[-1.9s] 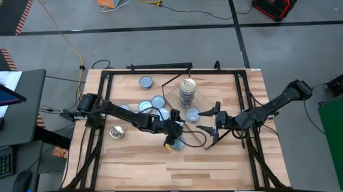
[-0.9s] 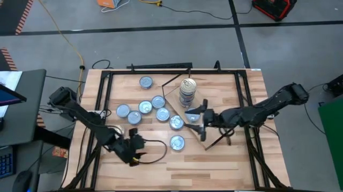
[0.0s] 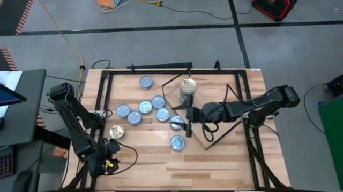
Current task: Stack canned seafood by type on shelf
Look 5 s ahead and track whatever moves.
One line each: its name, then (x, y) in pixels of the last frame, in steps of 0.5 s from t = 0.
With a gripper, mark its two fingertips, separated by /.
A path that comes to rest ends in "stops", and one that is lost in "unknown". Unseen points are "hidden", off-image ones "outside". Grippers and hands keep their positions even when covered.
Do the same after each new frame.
gold-lidded can with blue label: (117, 132) (118, 132) (131, 135) (140, 136) (142, 134) (145, 131) (147, 135) (149, 139) (150, 139) stops
robot's left gripper: (117, 153)/(120, 161) (110, 127)/(114, 133) (125, 129)/(128, 135) (146, 134)/(148, 141) (141, 138)/(140, 144) (143, 134)/(143, 137) (143, 137)/(143, 137) (141, 139)/(141, 139) (141, 141)/(142, 144) (147, 132)/(149, 145) (150, 130)/(152, 143)
robot's right gripper: (170, 121)/(171, 109) (168, 118)/(170, 105) (173, 119)/(173, 106) (175, 125)/(175, 112) (177, 131)/(176, 118) (177, 133)/(178, 120) (178, 133)/(178, 121) (178, 134)/(178, 121) (174, 129)/(175, 117) (180, 133)/(181, 120) (188, 131)/(190, 118)

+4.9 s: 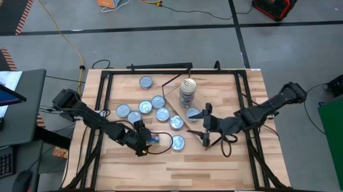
gold-lidded can with blue label: (152, 139) (151, 139) (159, 131) (168, 120) (176, 98) (184, 84) (190, 80) (190, 80) (189, 80) (188, 83) (189, 85)
robot's left gripper: (150, 131)/(152, 144) (152, 133)/(152, 141) (159, 126)/(159, 133) (166, 116)/(166, 123) (174, 95)/(175, 103) (181, 81)/(182, 88) (190, 77)/(189, 84) (189, 78)/(187, 85) (188, 78)/(186, 85) (188, 81)/(186, 88) (189, 83)/(186, 91)
robot's right gripper: (187, 130)/(189, 117) (190, 132)/(192, 119) (189, 130)/(192, 117) (185, 126)/(189, 115) (193, 119)/(200, 108) (200, 117)/(207, 107) (201, 116)/(208, 106) (201, 114)/(209, 104) stops

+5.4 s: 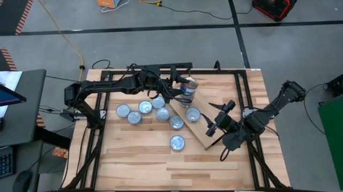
robot's left gripper: (189, 82)/(186, 91) (188, 80)/(186, 90) (187, 79)/(185, 89) (185, 78)/(183, 88) (185, 78)/(183, 88) (183, 79)/(180, 90) (175, 83)/(175, 95) (159, 120)/(157, 130) (161, 133)/(160, 143) (161, 136)/(160, 146) (158, 136)/(157, 146)
robot's right gripper: (201, 112)/(209, 102) (201, 112)/(209, 102) (200, 110)/(208, 100) (200, 109)/(208, 100) (200, 109)/(208, 100) (200, 109)/(208, 100) (200, 110)/(207, 101) (189, 122)/(193, 111) (184, 136)/(186, 125) (185, 145)/(186, 134) (177, 145)/(177, 135)

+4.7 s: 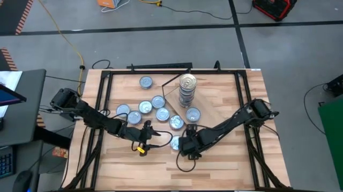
silver can with red label: (177, 142) (175, 141) (172, 140) (171, 139) (172, 141) (173, 142) (173, 143) (170, 146) (166, 149) stops
robot's left gripper: (161, 136)/(160, 146) (153, 133)/(152, 143) (160, 140)/(160, 149) (162, 139)/(161, 149) (162, 140)/(160, 150) (161, 138)/(160, 148) (161, 138)/(160, 148) (161, 138)/(160, 148) (160, 142)/(157, 152) stops
robot's right gripper: (187, 146)/(187, 136) (175, 141)/(175, 130) (174, 149)/(173, 139) (174, 149)/(172, 140) (171, 142)/(172, 135) (177, 146)/(178, 140) (180, 145)/(181, 139) (178, 146)/(180, 141) (169, 147)/(169, 144) (171, 152)/(171, 148) (172, 152)/(172, 149)

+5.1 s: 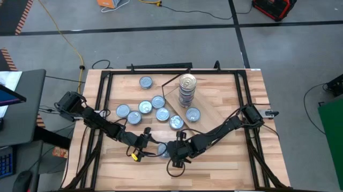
silver can with red label: (165, 150) (168, 153) (169, 153) (170, 153) (171, 155) (172, 154) (172, 153) (174, 149) (185, 131) (191, 119) (194, 113)
robot's right gripper: (172, 152)/(173, 148) (174, 151)/(174, 148) (178, 148)/(179, 144) (175, 159)/(179, 147) (170, 160)/(174, 148) (173, 158)/(176, 146) (173, 158)/(172, 147) (175, 154)/(174, 148) (186, 133)/(186, 127) (193, 119)/(194, 113) (195, 113)/(196, 108)

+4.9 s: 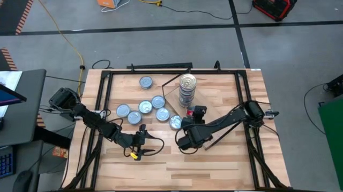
robot's left gripper: (156, 139)/(155, 150) (156, 139)/(155, 150) (156, 139)/(155, 150) (156, 139)/(155, 150) (154, 132)/(154, 143) (149, 128)/(149, 136) (148, 127)/(148, 135) (149, 130)/(148, 138) stops
robot's right gripper: (194, 114)/(195, 109) (195, 116)/(196, 110) (194, 122)/(196, 113) (194, 122)/(196, 112) (179, 137)/(181, 127) (174, 134)/(175, 125) (172, 124)/(171, 115) (171, 132)/(168, 123) (170, 131)/(168, 122) (173, 126)/(170, 117) (177, 124)/(174, 115)

